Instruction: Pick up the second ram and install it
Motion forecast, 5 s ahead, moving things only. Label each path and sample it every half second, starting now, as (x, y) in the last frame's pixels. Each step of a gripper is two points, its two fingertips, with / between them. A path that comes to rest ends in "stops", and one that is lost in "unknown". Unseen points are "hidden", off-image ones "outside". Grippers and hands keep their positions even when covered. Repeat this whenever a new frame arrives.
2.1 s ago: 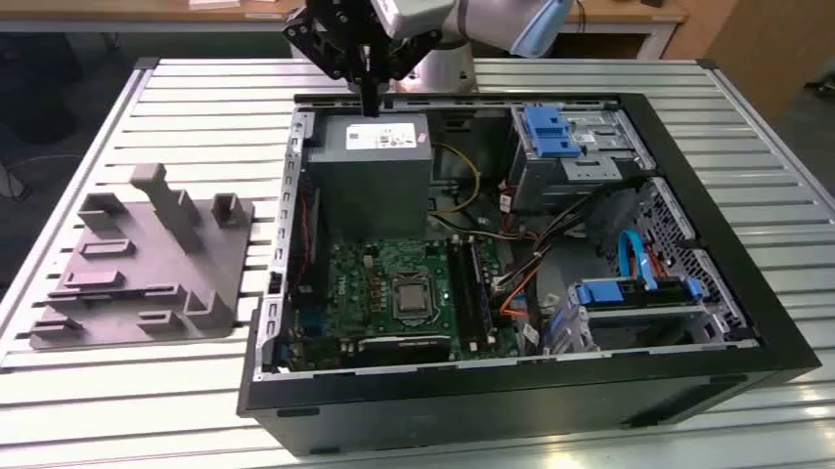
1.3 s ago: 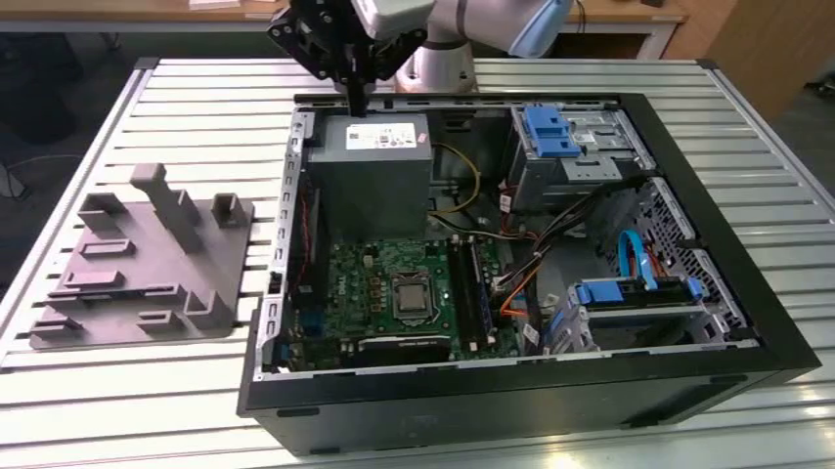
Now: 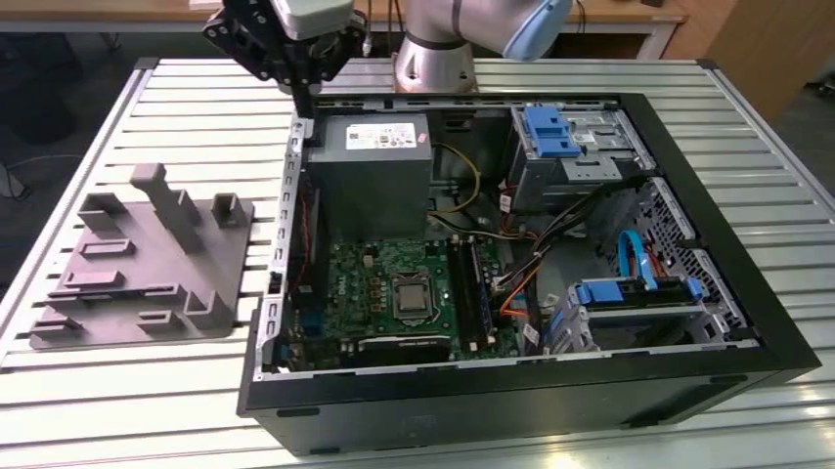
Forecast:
gripper: (307, 117)/(307, 117) (292, 118)/(292, 118) (282, 118)/(281, 118) (271, 119)/(271, 119) (259, 119)/(259, 119) (245, 120)/(245, 120) (229, 121)/(229, 121) (219, 122)/(218, 122) (206, 123)/(206, 123) (194, 123)/(194, 123) (184, 124)/(184, 124)

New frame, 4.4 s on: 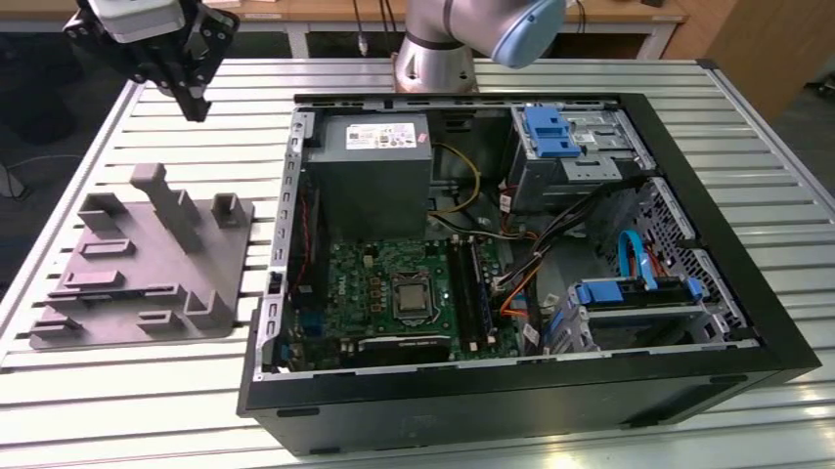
gripper: (197, 123)/(196, 123) (186, 124)/(186, 124) (177, 125)/(176, 125) (168, 125)/(167, 125) (159, 126)/(159, 126) (151, 126)/(151, 126) (140, 127)/(139, 127) (132, 128)/(132, 128) (128, 131)/(128, 131) (124, 133)/(124, 133) (120, 138)/(120, 138)

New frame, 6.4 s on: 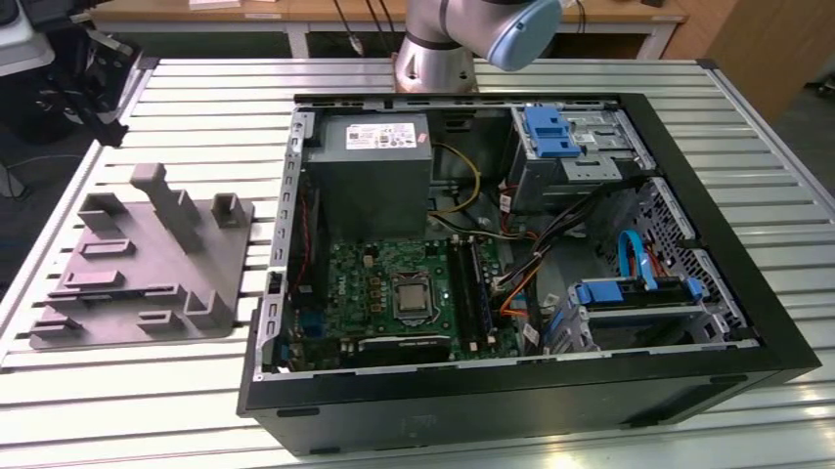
gripper: (113, 151)/(113, 151) (111, 154)/(111, 154) (111, 160)/(111, 160) (107, 170)/(106, 170) (100, 179)/(100, 179) (96, 187)/(96, 187) (91, 190)/(90, 190) (83, 193)/(82, 193) (74, 196)/(74, 196) (67, 198)/(67, 198) (60, 200)/(60, 200)

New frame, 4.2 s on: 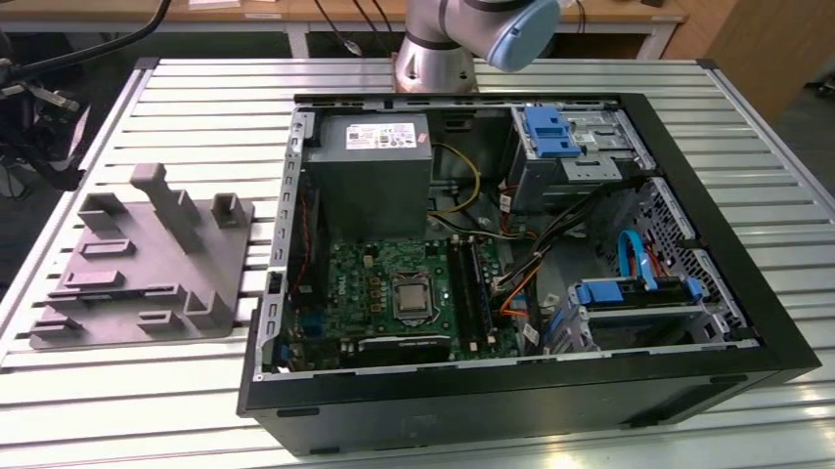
gripper: (72, 197)/(71, 197) (64, 198)/(64, 198) (57, 200)/(57, 200) (51, 203)/(51, 203) (46, 206)/(46, 206) (41, 209)/(41, 209) (36, 212)/(36, 212) (33, 214)/(32, 214) (30, 216)/(30, 216) stops

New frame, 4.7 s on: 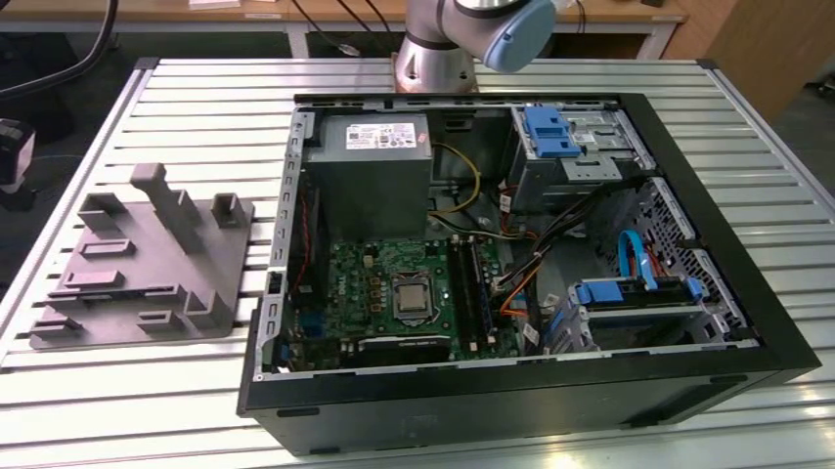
gripper: (27, 219)/(27, 219) (26, 221)/(26, 221) (25, 223)/(25, 223) (24, 225)/(24, 225) (24, 228)/(24, 228) (24, 232)/(23, 232) (23, 235)/(22, 235) (22, 237)/(22, 237) (23, 241)/(22, 241) (26, 246)/(26, 246) (43, 250)/(43, 250)

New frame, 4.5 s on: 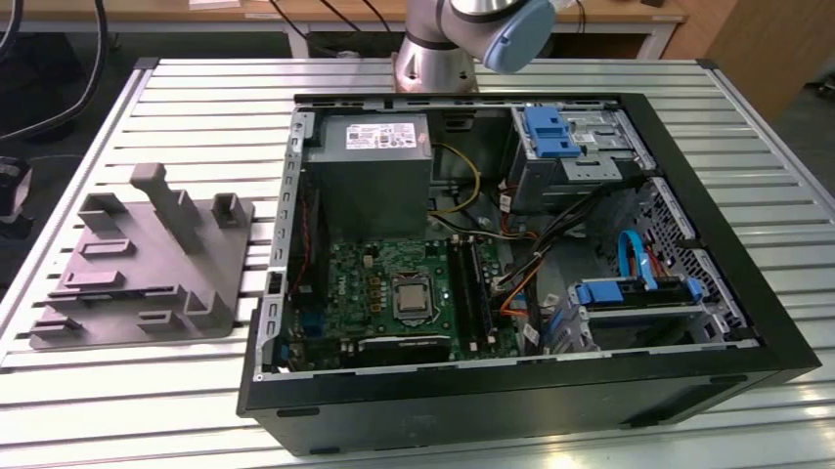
gripper: (26, 246)/(26, 246) (43, 250)/(43, 250) (59, 253)/(59, 253) (69, 258)/(69, 258) (82, 262)/(82, 262) (93, 267)/(92, 267) (99, 271)/(99, 272) (102, 279)/(102, 279) stops

